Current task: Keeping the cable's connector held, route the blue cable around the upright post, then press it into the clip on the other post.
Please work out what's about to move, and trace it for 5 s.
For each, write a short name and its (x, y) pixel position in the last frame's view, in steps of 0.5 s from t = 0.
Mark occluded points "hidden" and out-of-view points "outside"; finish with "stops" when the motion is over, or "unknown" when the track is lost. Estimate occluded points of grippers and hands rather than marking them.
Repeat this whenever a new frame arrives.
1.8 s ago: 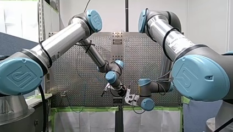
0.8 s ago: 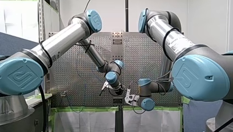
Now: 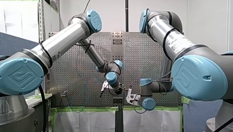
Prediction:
thin blue cable: (86, 91) (85, 91) (84, 90) (83, 90) (83, 89) (82, 88) (81, 88) (83, 92) (86, 102) (93, 107) (99, 113)
robot's left gripper: (121, 92) (118, 93) (119, 93) (120, 93) (120, 93) (119, 92) (117, 90) (115, 89) (114, 89) (113, 90) (112, 89)
robot's right gripper: (137, 98) (138, 97) (140, 95) (145, 94) (148, 99) (148, 98) (147, 95) (149, 94) (153, 94) (154, 93) (154, 91)

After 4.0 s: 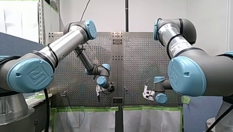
thin blue cable: (86, 102) (93, 107) (99, 113) (105, 117) (105, 117) (106, 117) (107, 117) stops
robot's left gripper: (114, 89) (113, 90) (112, 89) (114, 91) (121, 93) (120, 95) (120, 96) (121, 95) (121, 92) (120, 93) (121, 89)
robot's right gripper: (153, 94) (154, 93) (154, 91) (153, 94) (148, 96) (147, 98) (146, 97) (147, 92) (148, 94) (148, 93) (149, 90)

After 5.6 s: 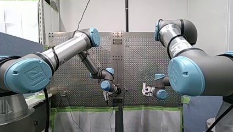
thin blue cable: (108, 117) (109, 117) (110, 117) (110, 117) (112, 117) (116, 116) stops
robot's left gripper: (121, 92) (120, 91) (119, 90) (120, 92) (122, 90) (122, 85) (123, 89) (123, 95) (123, 94) (124, 91) (124, 91)

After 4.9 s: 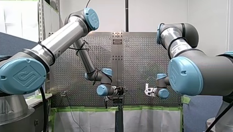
robot's left gripper: (124, 91) (121, 93) (117, 94) (116, 94) (115, 94) (117, 93) (119, 93) (118, 92) (115, 87) (114, 87) (105, 85)

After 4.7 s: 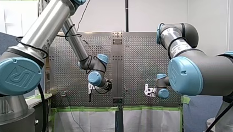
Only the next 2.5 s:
robot's left gripper: (110, 86) (103, 84) stops

